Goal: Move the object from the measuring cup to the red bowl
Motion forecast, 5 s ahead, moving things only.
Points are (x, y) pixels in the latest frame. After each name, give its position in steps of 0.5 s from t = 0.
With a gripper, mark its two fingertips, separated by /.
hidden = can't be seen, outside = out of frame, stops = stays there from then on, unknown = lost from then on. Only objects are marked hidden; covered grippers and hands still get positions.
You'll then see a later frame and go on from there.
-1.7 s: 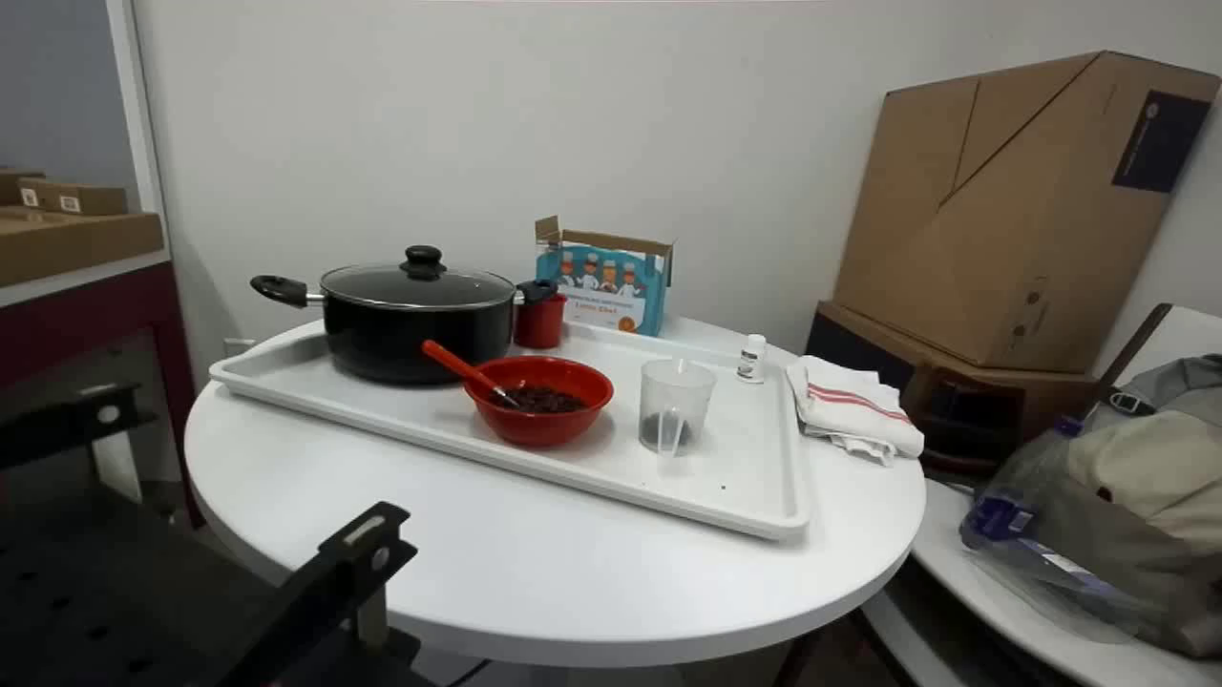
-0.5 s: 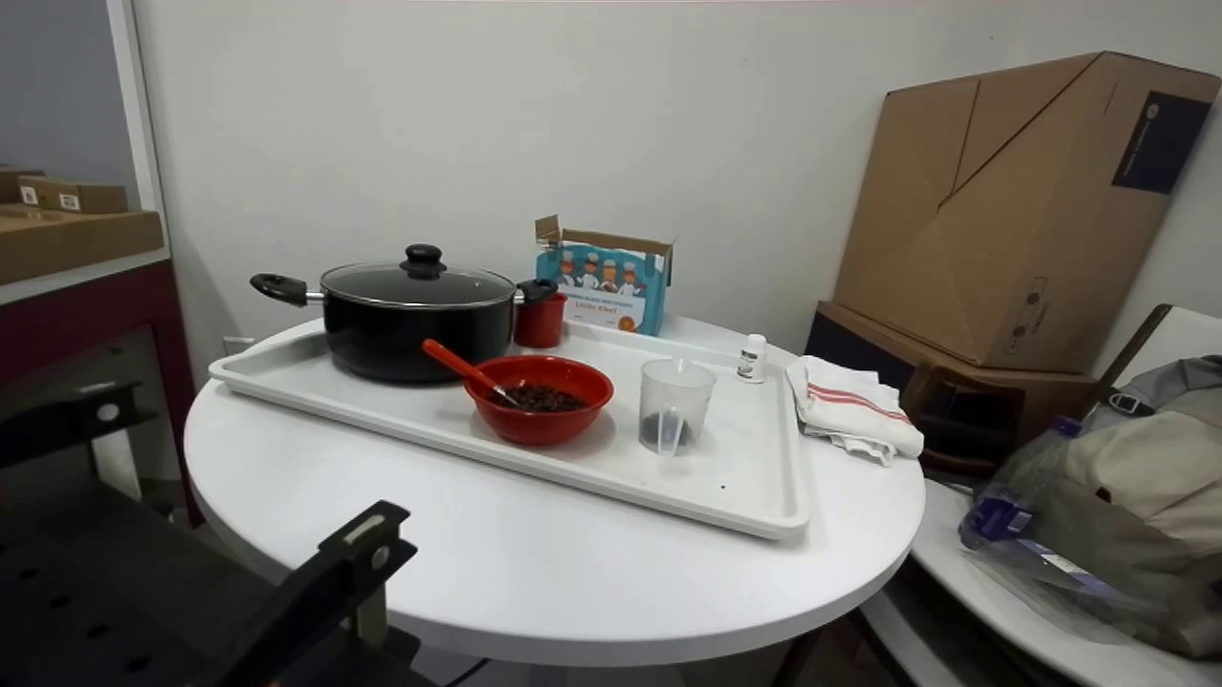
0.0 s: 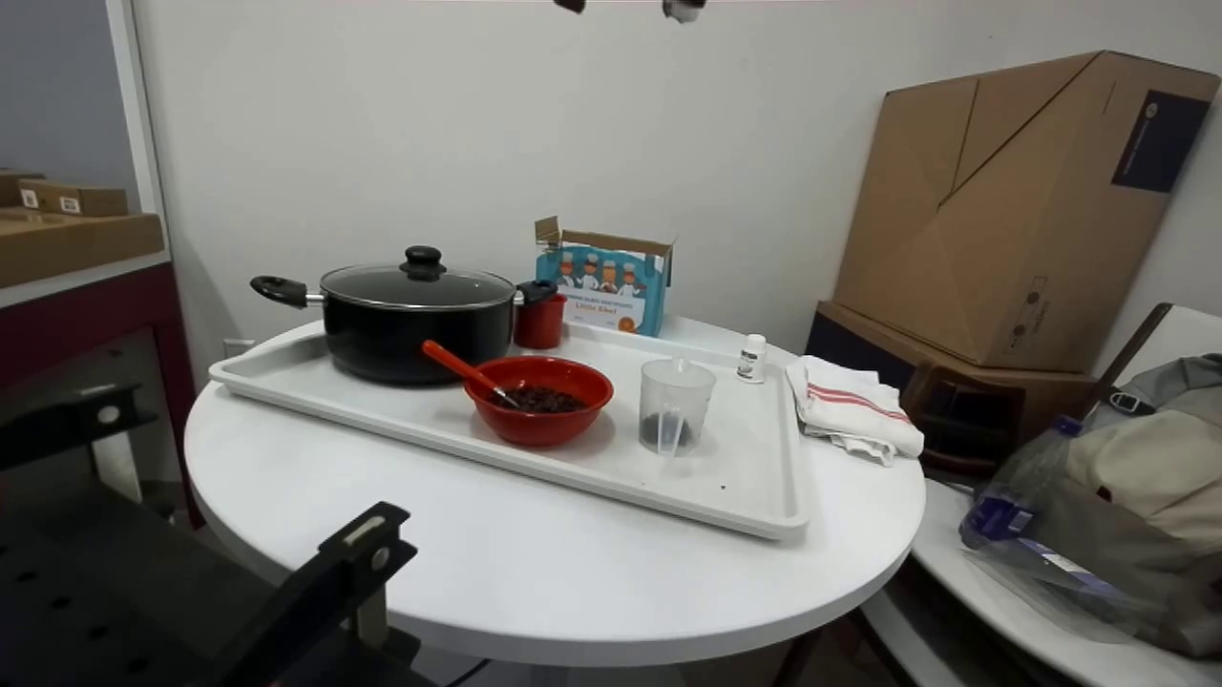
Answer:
gripper: (678, 17)/(574, 12) (750, 165)/(651, 151) (750, 254)/(663, 247) (724, 290)/(642, 283) (712, 333)/(626, 322) (713, 375)/(623, 365) (729, 414)/(639, 405) (712, 427)/(635, 417) (657, 436)/(629, 431) (651, 437)/(641, 435) (665, 440)/(615, 426)

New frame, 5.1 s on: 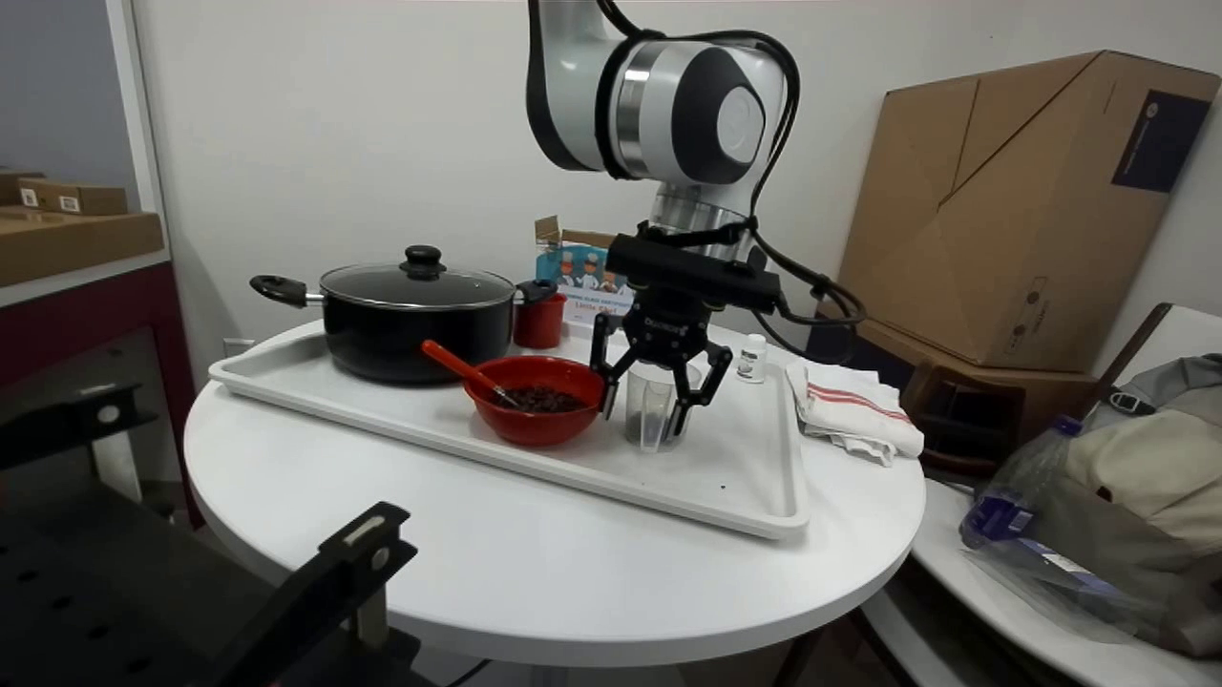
clear plastic measuring cup: (657, 403) (659, 403) (657, 403) (654, 356) (636, 286) (567, 278) (517, 312) (539, 293) (559, 275) (576, 265) (595, 264)
dark beans: (651, 429) (655, 429) (655, 429) (650, 386) (626, 321) (554, 314) (508, 347) (538, 332) (565, 317) (591, 306) (613, 302)
gripper: (666, 438)/(609, 421) (660, 420)/(608, 403) (650, 413)/(627, 405) (649, 360)/(625, 351) (645, 264)/(617, 253) (574, 252)/(547, 239) (525, 284)/(498, 270) (600, 254)/(573, 246) (593, 229)/(569, 221) (623, 207)/(604, 200) (627, 202)/(613, 197)

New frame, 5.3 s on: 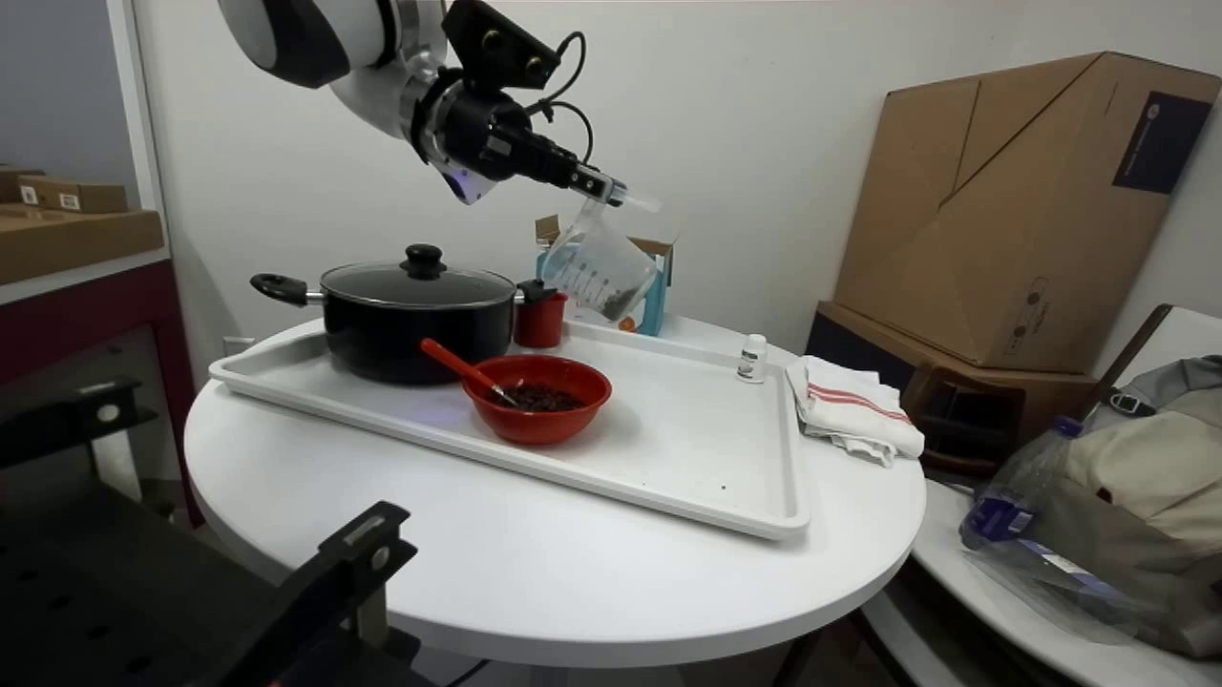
clear plastic measuring cup: (600, 263) (621, 249) (619, 238) (616, 225) (612, 212) (608, 199) (606, 193) (601, 184) (598, 172) (594, 161) (594, 130)
dark beans: (619, 300) (642, 282) (645, 264) (641, 249) (635, 234) (629, 219) (618, 217) (612, 209) (613, 196) (615, 182) (598, 170)
gripper: (623, 197)/(611, 194) (626, 187)/(620, 188) (617, 173)/(614, 176) (601, 159)/(600, 159) (594, 144)/(597, 145) (586, 133)/(592, 134) (579, 125)/(587, 127) (574, 120)/(584, 122) (565, 110)/(576, 112) (561, 100)/(573, 102) (558, 66)/(573, 65)

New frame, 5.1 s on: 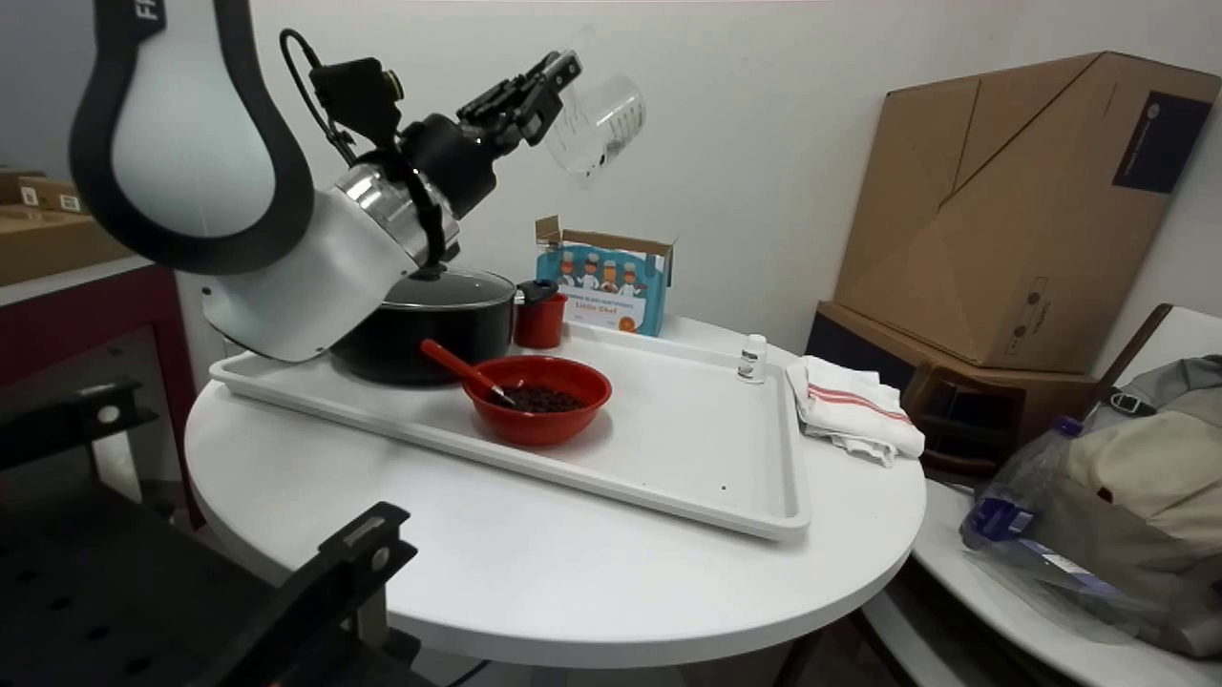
clear plastic measuring cup: (594, 126) (587, 128) (637, 166) (680, 198) (717, 199) (764, 182) (747, 193) (725, 208) (721, 264) (716, 321) (703, 338)
dark beans: (596, 168) (544, 384) (540, 399) stops
gripper: (556, 64)/(571, 64) (547, 69)/(561, 68) (598, 103)/(609, 107) (670, 146)/(675, 155) (706, 131)/(704, 140) (787, 111)/(777, 118) (783, 142)/(762, 146) (765, 147)/(736, 146) (757, 228)/(728, 222) (714, 324)/(692, 314) (701, 357)/(683, 349)

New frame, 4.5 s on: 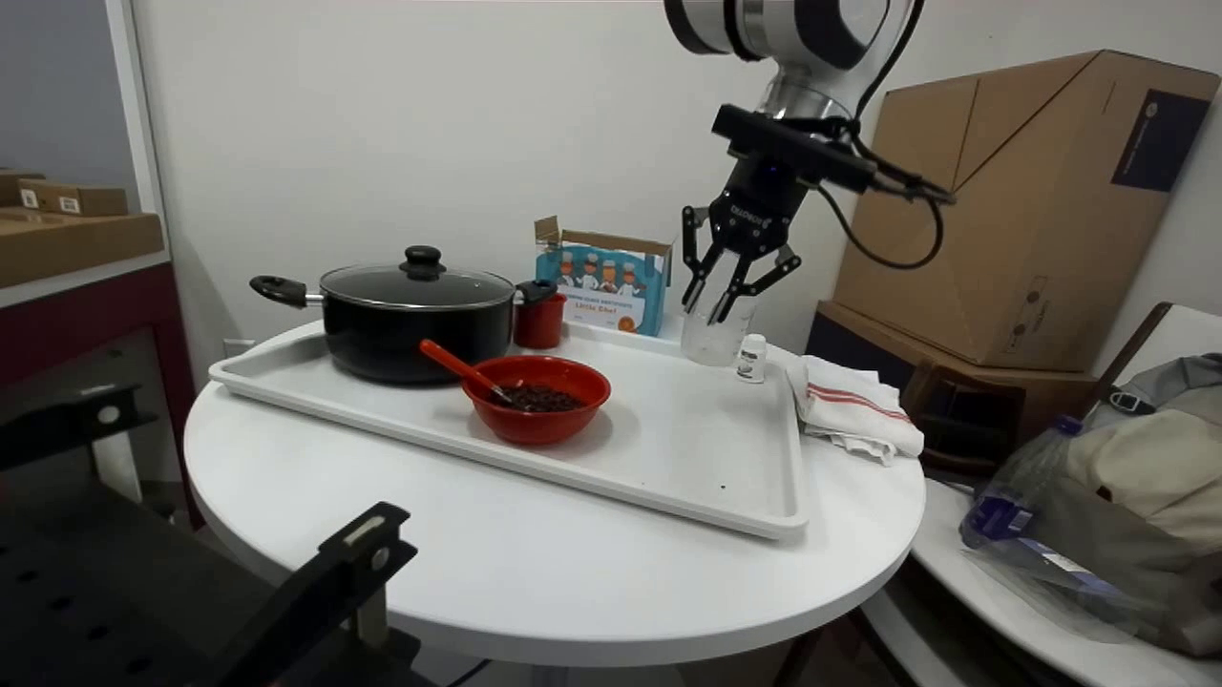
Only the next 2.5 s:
clear plastic measuring cup: (716, 324) (702, 339) (690, 349) (693, 359) (710, 385) (716, 402)
gripper: (712, 328)/(691, 317) (699, 359)/(682, 350) (670, 376)/(654, 365) (667, 362)/(650, 349) (688, 412)/(668, 398) (689, 442)/(641, 409)

